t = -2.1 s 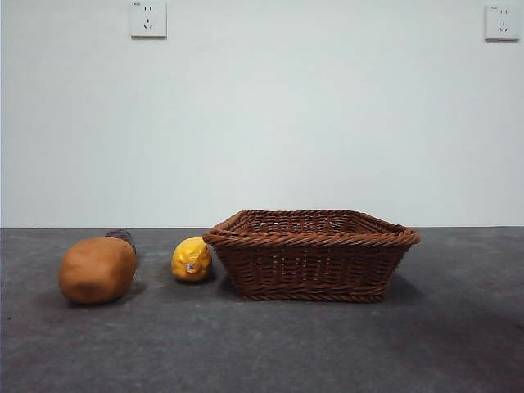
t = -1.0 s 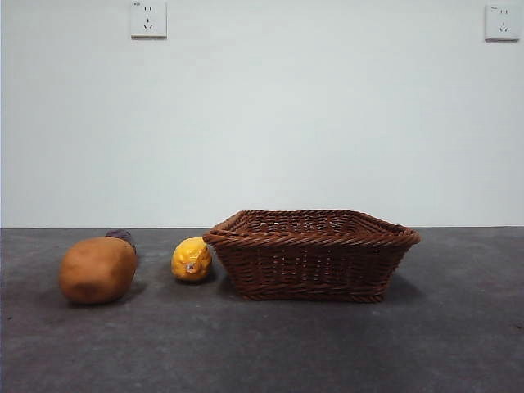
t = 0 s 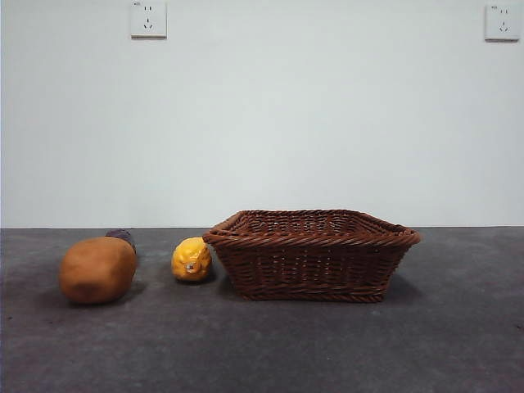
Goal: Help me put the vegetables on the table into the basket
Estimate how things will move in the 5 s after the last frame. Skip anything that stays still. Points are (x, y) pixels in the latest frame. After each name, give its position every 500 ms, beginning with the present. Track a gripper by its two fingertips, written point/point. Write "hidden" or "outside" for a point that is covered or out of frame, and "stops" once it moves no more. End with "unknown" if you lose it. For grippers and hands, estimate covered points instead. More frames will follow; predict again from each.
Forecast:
brown wicker basket: (311, 255) (311, 255) (311, 255) (311, 255) (321, 256) (352, 173) (388, 56) (418, 39) (418, 43) stops
left gripper: outside outside outside outside outside outside (81, 56)/(135, 25) (162, 170)/(226, 141) (158, 245)/(229, 226) (170, 256)/(227, 245) (182, 255)/(214, 252)
right gripper: outside outside (415, 60)/(479, 113) (350, 182)/(409, 210) (354, 232)/(388, 242) (379, 144)/(389, 145) (404, 24)/(413, 23) outside outside outside outside

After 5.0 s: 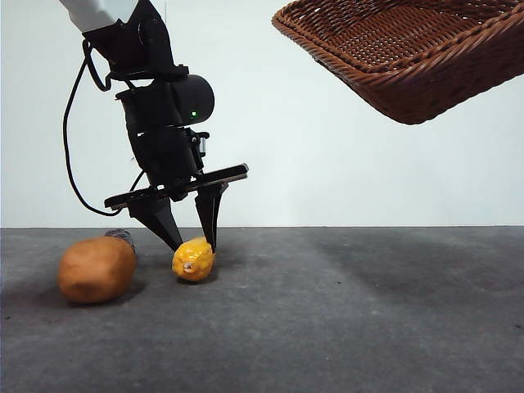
brown wicker basket: (419, 44) (433, 65) (393, 130) (341, 128) (319, 132) (334, 134) (367, 141) (368, 141) (366, 139) (366, 140) (357, 155)
yellow corn cob: (194, 260) (217, 209) (226, 16) (308, 66) (313, 130) (330, 137) (372, 145) (379, 144) (380, 144) (381, 144) (370, 157)
brown potato: (97, 270) (97, 270) (97, 270) (97, 270) (97, 270) (97, 270) (97, 270) (97, 270) (97, 270) (101, 232) (116, 127)
left gripper: (183, 255)/(214, 252) (204, 202)/(236, 200) (216, 10)/(249, 6) (296, 68)/(331, 52) (298, 128)/(336, 114) (233, 85)/(291, 50) (55, 75)/(126, 54) (67, 216)/(146, 208) (70, 270)/(145, 266) (79, 234)/(139, 238) (87, 180)/(145, 185)
right gripper: outside (462, 10)/(471, 9) (411, 90)/(420, 87) (358, 90)/(367, 88) (335, 89)/(344, 86) (351, 92)/(360, 90) (380, 98)/(389, 95) (380, 97)/(389, 95) (376, 95)/(385, 92) (377, 95)/(386, 93) (369, 110)/(378, 108)

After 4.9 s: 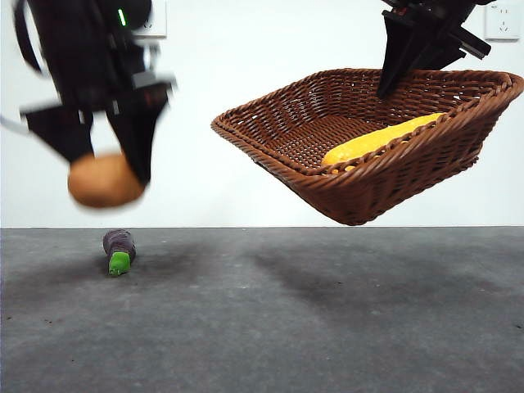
brown wicker basket: (369, 142) (326, 185) (287, 182) (287, 183) (302, 174) (349, 131) (359, 127) (359, 127) (357, 130) (337, 179) (273, 229)
yellow corn cob: (385, 145) (331, 186) (280, 186) (288, 185) (304, 176) (357, 136) (368, 131) (370, 132) (368, 136) (340, 184) (260, 236)
brown potato: (107, 179) (140, 3) (245, 162) (242, 168) (258, 163) (307, 123) (317, 119) (318, 120) (316, 124) (296, 174) (224, 218)
purple eggplant with green stem: (120, 251) (120, 251) (120, 251) (120, 251) (120, 251) (120, 251) (120, 251) (120, 251) (124, 233) (100, 61) (187, 57)
left gripper: (87, 180)/(145, 185) outside (234, 166)/(284, 169) (202, 143)/(270, 139) (128, 85)/(189, 56) (95, 190)/(157, 174) (85, 241)/(148, 231) (89, 259)/(143, 251) (113, 234)/(144, 233) (91, 62)/(123, 53) (177, 66)/(212, 41)
right gripper: (380, 98)/(389, 96) (341, 140)/(351, 137) (306, 136)/(315, 133) (307, 136)/(316, 134) (319, 127)/(328, 124) (364, 87)/(373, 84) (371, 82)/(380, 79) (371, 82)/(380, 79) (369, 86)/(378, 83) (355, 134)/(364, 132) (303, 178)/(312, 176)

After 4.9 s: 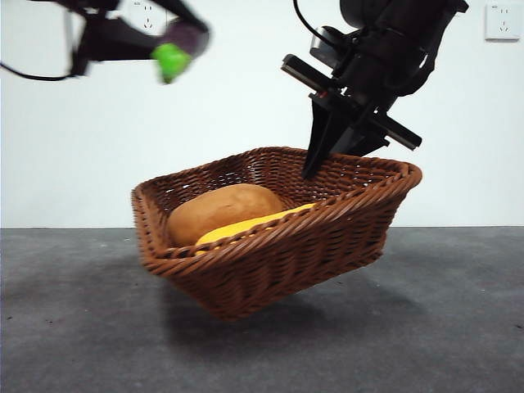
brown wicker basket: (274, 230) (261, 225) (254, 221) (262, 196) (381, 142) (444, 179) (449, 243) (449, 261) stops
yellow corn cob: (262, 236) (244, 234) (236, 231) (241, 205) hidden hidden (442, 249) hidden hidden hidden hidden
brown potato: (226, 219) (212, 213) (206, 208) (211, 181) (336, 126) (408, 166) (418, 230) (419, 242) stops
purple eggplant with green stem: (181, 47) (230, 126) (247, 177) (248, 171) hidden hidden hidden hidden hidden hidden hidden
left gripper: (170, 56)/(206, 31) (226, 138)/(250, 114) (235, 140)/(263, 93) (100, 58)/(123, 29) outside outside outside (13, 12)/(21, 6) stops
right gripper: (304, 179)/(313, 176) (294, 176)/(303, 173) (291, 173)/(300, 170) (297, 153)/(306, 150) (416, 103)/(425, 101) (475, 142)/(484, 141) (479, 211)/(488, 209) (484, 239)/(493, 239) (486, 136)/(518, 154) outside outside

